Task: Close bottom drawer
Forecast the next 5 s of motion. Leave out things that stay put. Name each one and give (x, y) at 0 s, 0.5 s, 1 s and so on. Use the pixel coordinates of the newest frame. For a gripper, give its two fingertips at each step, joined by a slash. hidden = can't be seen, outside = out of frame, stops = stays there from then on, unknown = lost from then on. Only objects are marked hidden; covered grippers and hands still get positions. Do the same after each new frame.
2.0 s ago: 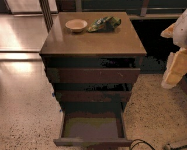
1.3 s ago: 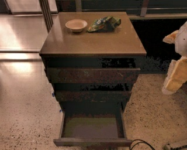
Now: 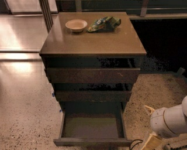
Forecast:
robot gripper with yellow fingers: (145, 106)/(141, 149) (143, 108)/(140, 149) (138, 116)/(136, 149) (124, 128)/(124, 149) (117, 139)/(117, 149) (116, 146)/(116, 148) (115, 147)/(115, 149) (110, 149)/(110, 149) (107, 149)/(107, 149) (105, 149)/(105, 149) (105, 147)/(105, 149)

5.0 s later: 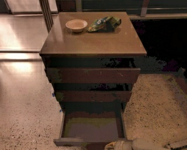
dark brown bottom drawer: (93, 127) (93, 127) (93, 127) (93, 127) (93, 127) (93, 126) (93, 126) (93, 125) (93, 122) (93, 120) (93, 120)
robot gripper with yellow fingers: (105, 147)/(105, 149) (105, 144)/(105, 145) (104, 144)/(104, 146) (103, 145)/(103, 147) (101, 143)/(101, 144) (101, 143)/(101, 145) (101, 143)/(101, 145) (101, 143)/(101, 144) (102, 140)/(102, 142) (103, 136)/(103, 138) (103, 135)/(103, 137)

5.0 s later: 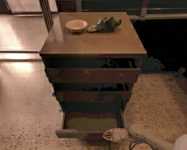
dark brown bottom drawer: (93, 120) (93, 116) (93, 115) (93, 113) (93, 111) (93, 110) stops
robot gripper with yellow fingers: (103, 135)/(103, 137) (103, 131)/(103, 132) (102, 129)/(102, 131) (102, 127)/(102, 128) (103, 124)/(103, 126) (103, 121)/(103, 123) (103, 117)/(103, 119) (103, 114)/(103, 116) (103, 116)/(103, 117) (102, 117)/(102, 119) (101, 117)/(102, 119)

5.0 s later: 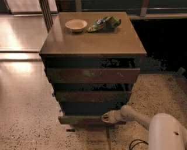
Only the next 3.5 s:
dark brown bottom drawer: (93, 109) (93, 109) (93, 109) (93, 109) (93, 109) (93, 107) (93, 105) (93, 103)
robot gripper with yellow fingers: (101, 117)/(102, 119) (102, 118)/(102, 119) (101, 118)/(101, 120) (99, 122)/(100, 123) (98, 123)/(99, 125) (99, 121)/(100, 123) (102, 116)/(102, 118) (104, 111)/(104, 113)

